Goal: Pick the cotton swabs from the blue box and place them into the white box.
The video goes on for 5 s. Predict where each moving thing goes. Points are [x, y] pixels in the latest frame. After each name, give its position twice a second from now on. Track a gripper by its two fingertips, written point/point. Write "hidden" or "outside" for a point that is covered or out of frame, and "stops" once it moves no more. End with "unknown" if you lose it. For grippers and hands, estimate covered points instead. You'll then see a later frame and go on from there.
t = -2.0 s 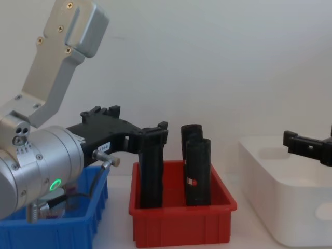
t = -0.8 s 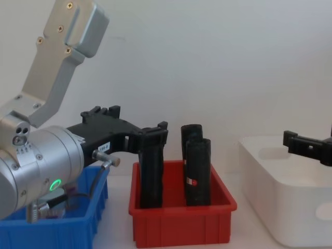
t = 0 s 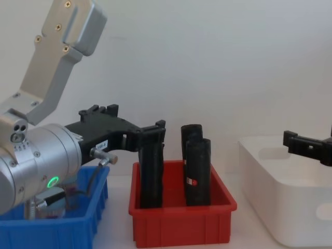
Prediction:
cotton swab jar with blue lid: [51, 212] [51, 212] [51, 212] [51, 212] [51, 212] [51, 212] [51, 212] [51, 212] [50, 211] [50, 204] [60, 184]
left gripper: [113, 109]/[161, 127] [93, 115]/[139, 130] [70, 133]/[112, 144] [57, 147]/[98, 158] [44, 161]/[85, 171] [34, 174]/[74, 184] [33, 181]/[71, 191] [32, 188]/[68, 198] [36, 194]/[65, 202] [42, 188]/[65, 193] [51, 167]/[74, 172]

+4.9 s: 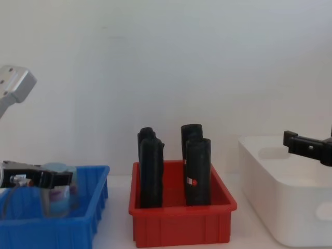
cotton swab jar with blue lid: [55, 190] [78, 162] [112, 142] [148, 132] [164, 128] [171, 126] [172, 126] [173, 126] [173, 126] [173, 126] [170, 126]
left gripper: [47, 173]/[70, 178] [69, 145]/[92, 149] [104, 123]/[126, 128] [143, 111]/[162, 115] [160, 107]/[178, 110] [167, 105]/[185, 108] stops
right gripper: [287, 139]/[331, 130] [287, 139]/[331, 130] [287, 139]/[331, 130] [287, 139]/[331, 130] [286, 139]/[331, 130] [271, 138]/[317, 127] [228, 136]/[271, 120] [188, 139]/[228, 118] [171, 146]/[208, 123] [158, 144]/[195, 125] [153, 140]/[182, 126]

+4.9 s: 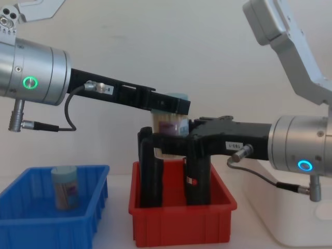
cotton swab jar with blue lid: [170, 126] [168, 128] [193, 126] [231, 121] [284, 117] [313, 131] [312, 178] [311, 202] stops
left gripper: [169, 104]/[187, 107] [164, 103]/[191, 108] [163, 103]/[192, 108] [163, 103]/[192, 108] [163, 103]/[192, 108] [163, 103]/[192, 108] [163, 103]/[192, 108] [163, 103]/[192, 108] [163, 103]/[192, 108] [162, 104]/[191, 110] [158, 106]/[189, 114]
right gripper: [153, 141]/[183, 126] [153, 140]/[177, 127] [177, 135]/[203, 123] [214, 127]/[241, 116] [268, 121]/[295, 113] [297, 134]/[323, 128] [301, 149]/[330, 143] [300, 153]/[331, 147] [301, 138]/[331, 132] [302, 126]/[331, 121] [301, 124]/[331, 119]

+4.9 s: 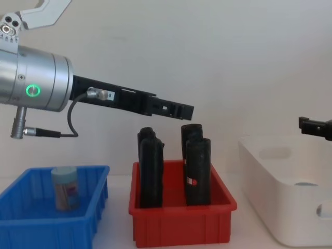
left gripper: [160, 105]/[190, 113] [147, 108]/[183, 121] [134, 110]/[176, 129] [122, 111]/[168, 129] [116, 111]/[164, 128] stops
right gripper: [302, 123]/[331, 118] [296, 130]/[331, 123] [289, 137]/[331, 129] [287, 138]/[331, 130] [287, 138]/[331, 130] [287, 138]/[331, 130] [285, 139]/[330, 130] [275, 142]/[320, 131] [256, 147]/[296, 135] [233, 156]/[269, 143] [207, 166]/[238, 150]

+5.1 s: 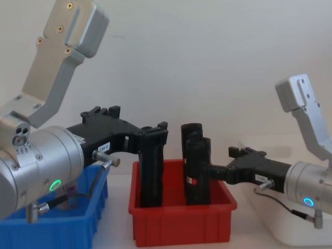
black roll of trash bags: [198, 180] [198, 180] [198, 180] [197, 178] [199, 168] [204, 145] [217, 120] [250, 103] [299, 101] [331, 114] hidden
right gripper: [202, 168]/[232, 152] [187, 170]/[215, 155] [181, 167]/[208, 154] [178, 163]/[203, 152] [184, 149]/[204, 141] [191, 123]/[211, 118] [204, 96]/[225, 92] [236, 77]/[259, 74] [284, 74]/[309, 72] [329, 80]/[331, 79] outside

